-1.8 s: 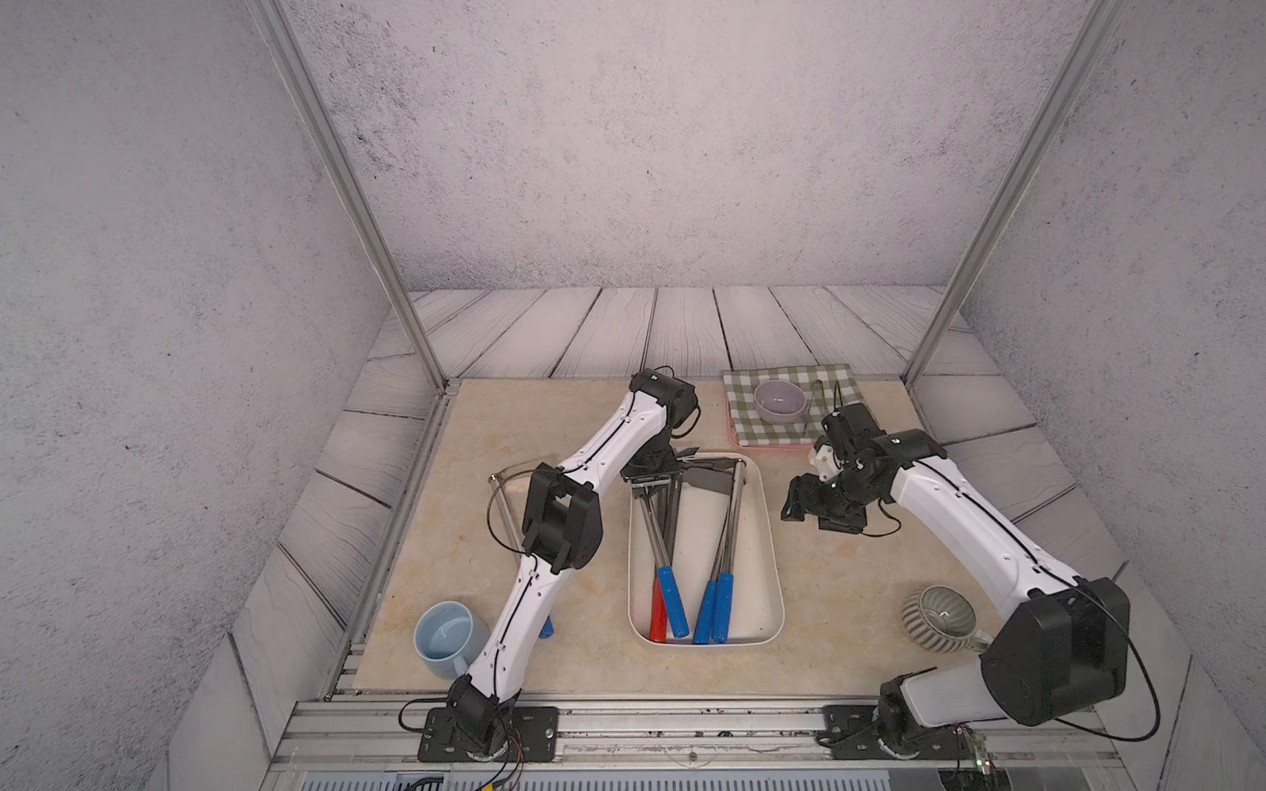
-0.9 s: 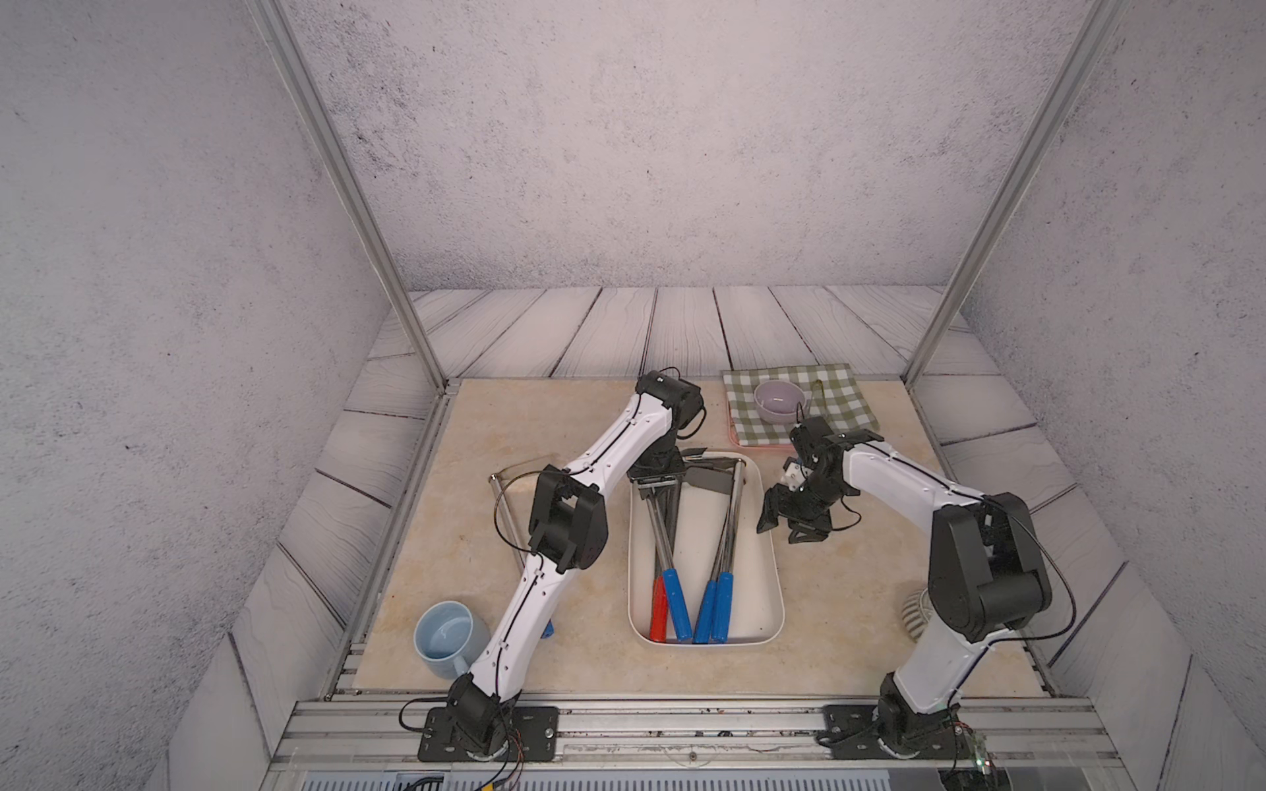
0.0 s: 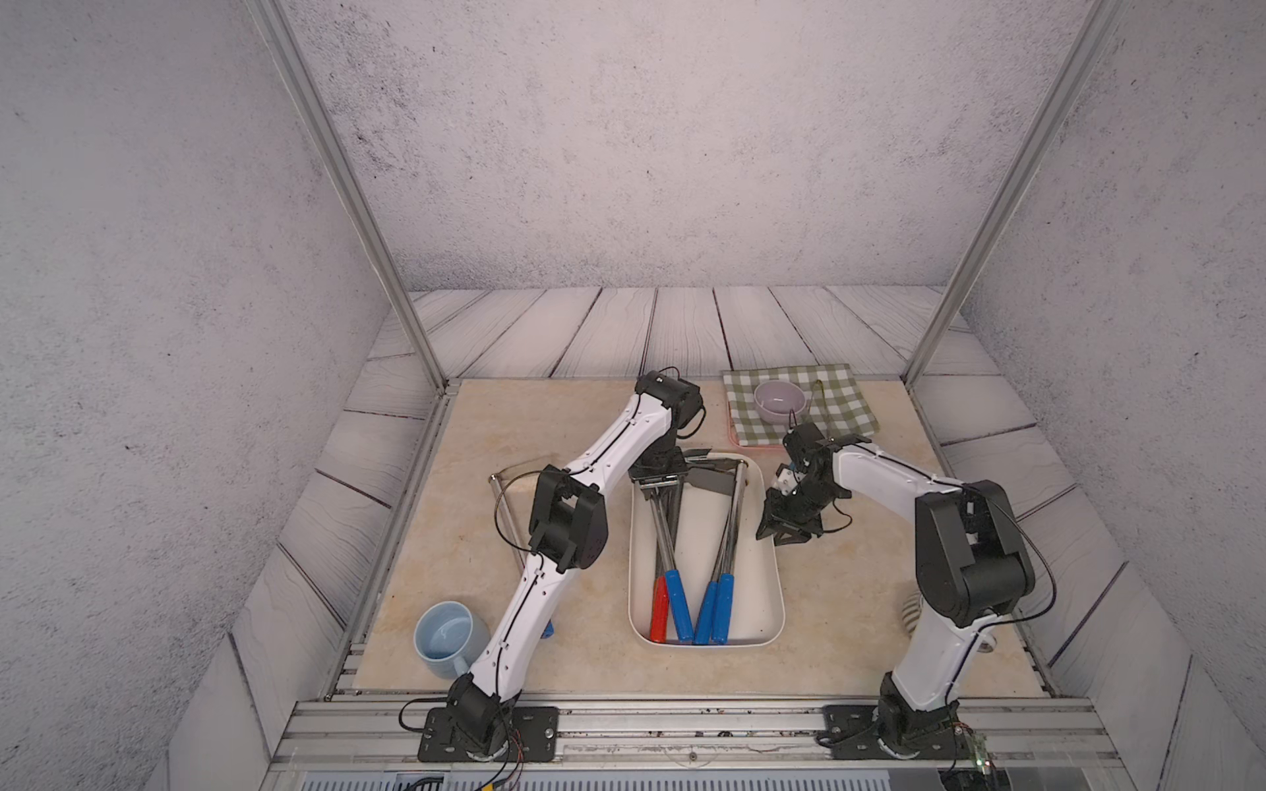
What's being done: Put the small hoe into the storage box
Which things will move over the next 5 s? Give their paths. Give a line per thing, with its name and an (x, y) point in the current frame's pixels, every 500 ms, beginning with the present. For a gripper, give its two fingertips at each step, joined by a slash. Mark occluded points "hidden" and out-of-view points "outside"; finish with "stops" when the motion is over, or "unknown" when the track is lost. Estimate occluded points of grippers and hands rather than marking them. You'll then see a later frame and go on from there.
robot's left gripper: (649, 499)/(660, 497) (651, 503)/(669, 501) (648, 501)/(671, 499) (648, 505)/(672, 500) (659, 514)/(680, 507) (666, 516)/(682, 508) (667, 514)/(679, 508) (666, 509)/(683, 500) (656, 496)/(675, 486) (657, 493)/(675, 484) (647, 472)/(670, 463)

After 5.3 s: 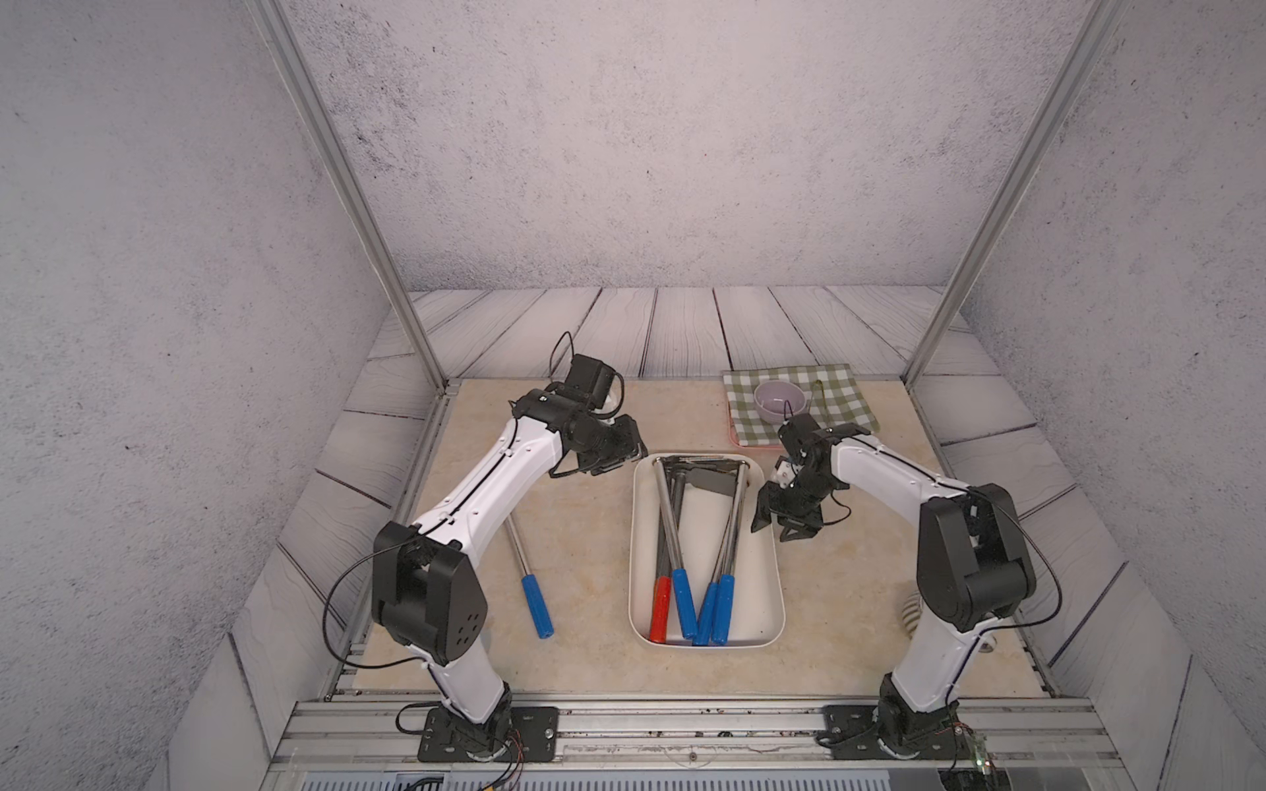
small silver hoe with blue handle: (520, 546) (520, 546) (520, 546) (520, 546) (520, 546) (520, 546) (520, 546) (520, 546) (528, 540) (537, 531) (564, 524)
robot's left gripper: (621, 461)/(645, 453) (545, 487)/(568, 475) (499, 515)/(524, 500) (498, 531)/(523, 517) (500, 537)/(525, 524) (493, 526)/(516, 514) (487, 514)/(508, 504) (498, 515)/(515, 506) (512, 512)/(522, 507) (511, 490)/(521, 484) (527, 478)/(538, 472)
robot's right gripper: (753, 530)/(780, 539) (761, 503)/(791, 513) (768, 502)/(799, 511) (769, 507)/(800, 516) (769, 511)/(800, 520) (768, 511)/(799, 520) (769, 514)/(800, 523) (768, 515)/(799, 523) (767, 515)/(798, 524) (768, 509)/(798, 519) (748, 513)/(776, 521)

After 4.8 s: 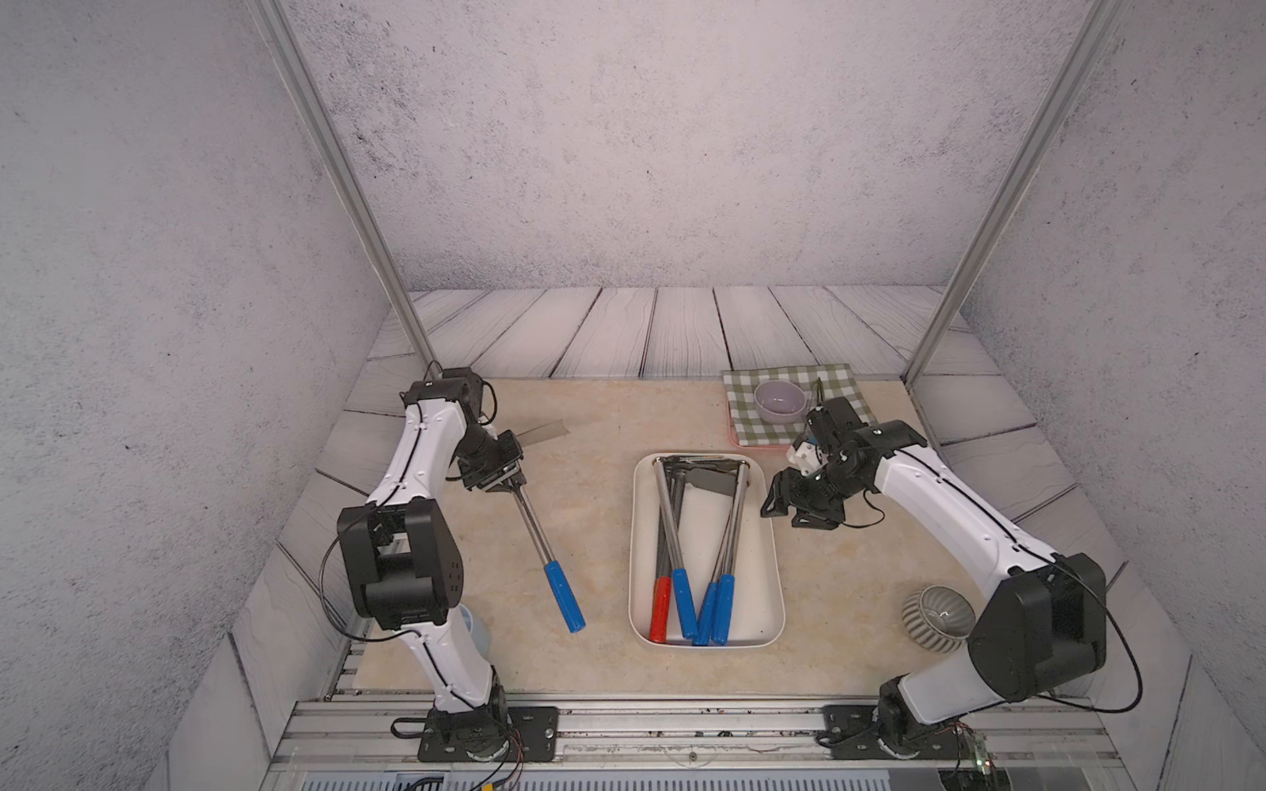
small silver hoe with blue handle: (540, 526) (609, 520) (659, 519) (669, 516) (670, 516) (669, 516) (663, 515) (657, 512) (645, 505) (644, 510) (653, 522)
robot's left gripper: (514, 488)/(525, 482) (590, 474)/(601, 469) (637, 473)/(647, 467) (642, 470)/(652, 464) (644, 470)/(654, 464) (648, 480)/(663, 469) (656, 476)/(667, 467) (654, 466)/(659, 460) (646, 463)/(652, 457) (629, 466)/(638, 460) (631, 479)/(642, 475)
robot's right gripper: (762, 514)/(791, 524) (710, 517)/(738, 520) (681, 528)/(710, 527) (659, 538)/(687, 536) (658, 537)/(665, 537) (657, 539)/(666, 540) (649, 531)/(657, 532) (641, 524)/(648, 526) (636, 518)/(654, 527) (730, 460)/(751, 472) (750, 502)/(780, 511)

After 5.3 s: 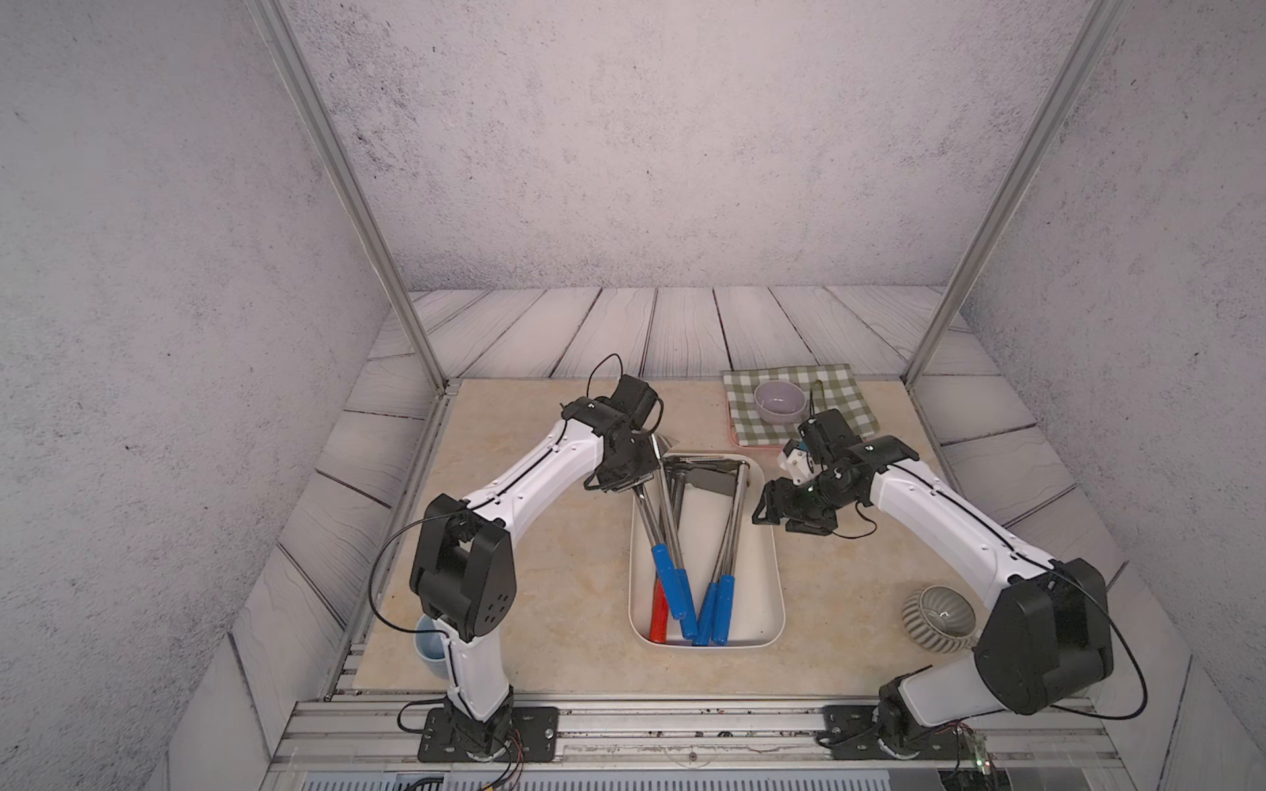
small silver hoe with blue handle: (659, 530) (664, 530) (668, 530) (674, 532) (683, 535) (684, 537) (675, 537) stops
robot's left gripper: (634, 482)/(644, 477) (642, 478)/(652, 474) (646, 483)/(655, 479) (653, 489)/(663, 485) (666, 494)/(675, 489) (668, 495)/(677, 490) (658, 492)/(676, 482) (640, 443)/(659, 434) (640, 450)/(657, 442) stops
robot's right gripper: (755, 519)/(787, 527) (755, 528)/(786, 536) (754, 532)/(785, 539) (754, 533)/(785, 541) (754, 535)/(785, 543) (753, 537)/(785, 545) (752, 537)/(783, 545) (752, 537)/(783, 545) (753, 541)/(785, 549) stops

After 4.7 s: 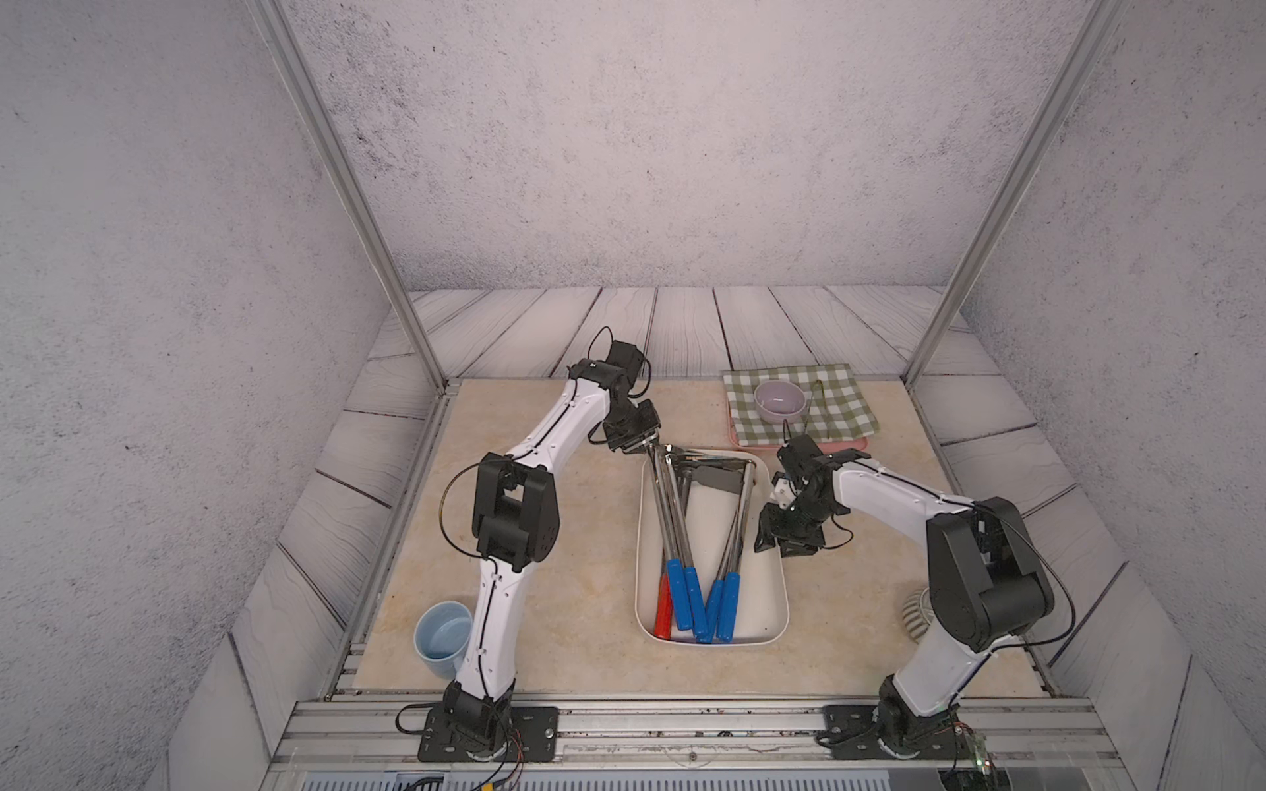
small silver hoe with blue handle: (671, 536) (671, 536) (672, 536) (677, 535) (677, 531) (678, 531) (686, 532) (699, 536) (685, 540) (679, 542) (669, 549)
white storage box: (710, 546) (710, 546) (711, 546) (712, 545) (706, 542) (706, 542) (705, 542) (702, 544) (696, 548) (693, 551) (687, 557)
robot's left gripper: (647, 451)/(659, 444) (650, 455)/(663, 448) (653, 455)/(666, 448) (659, 458)/(671, 451) (662, 454)/(674, 447) (662, 455)/(674, 449) (695, 473)/(704, 469) (690, 475)/(699, 471) (669, 485)/(676, 479) (679, 485)/(684, 479) (663, 498)/(687, 481)
robot's right gripper: (755, 550)/(779, 555) (756, 544)/(770, 547) (769, 546)/(770, 546) (768, 547)/(769, 548) (765, 547)/(766, 547) (765, 546)/(766, 546) (761, 543)/(762, 543) (760, 542)/(760, 542) (751, 542)/(752, 542) stops

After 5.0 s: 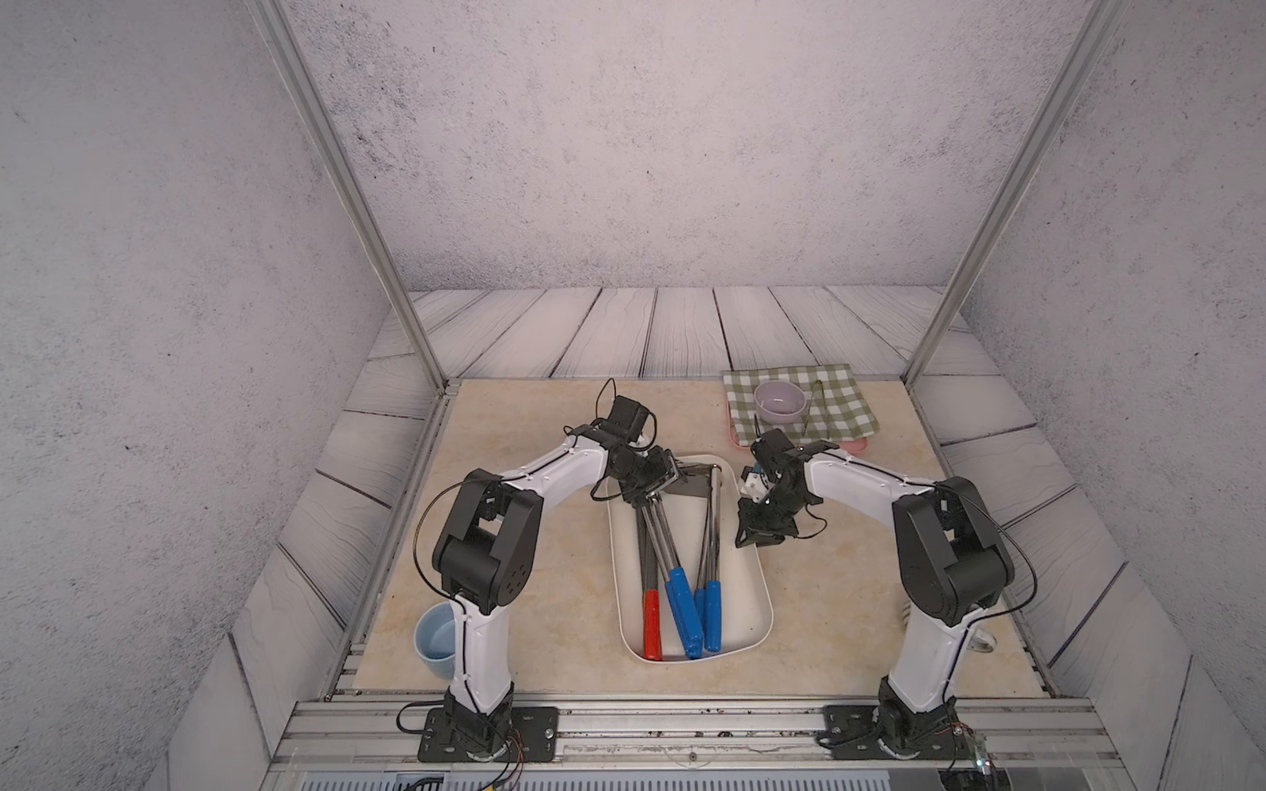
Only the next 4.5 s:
robot's left gripper: (662, 498)/(687, 482) (645, 502)/(675, 485) (589, 481)/(617, 463) (562, 504)/(587, 484) stops
robot's right gripper: (736, 546)/(746, 547) (733, 541)/(751, 543) (694, 494)/(713, 492) (632, 508)/(651, 504) (633, 520)/(642, 518) (648, 522)/(657, 519) (651, 524)/(660, 521) (659, 531)/(673, 526) (663, 546)/(667, 545) (658, 524)/(676, 517)

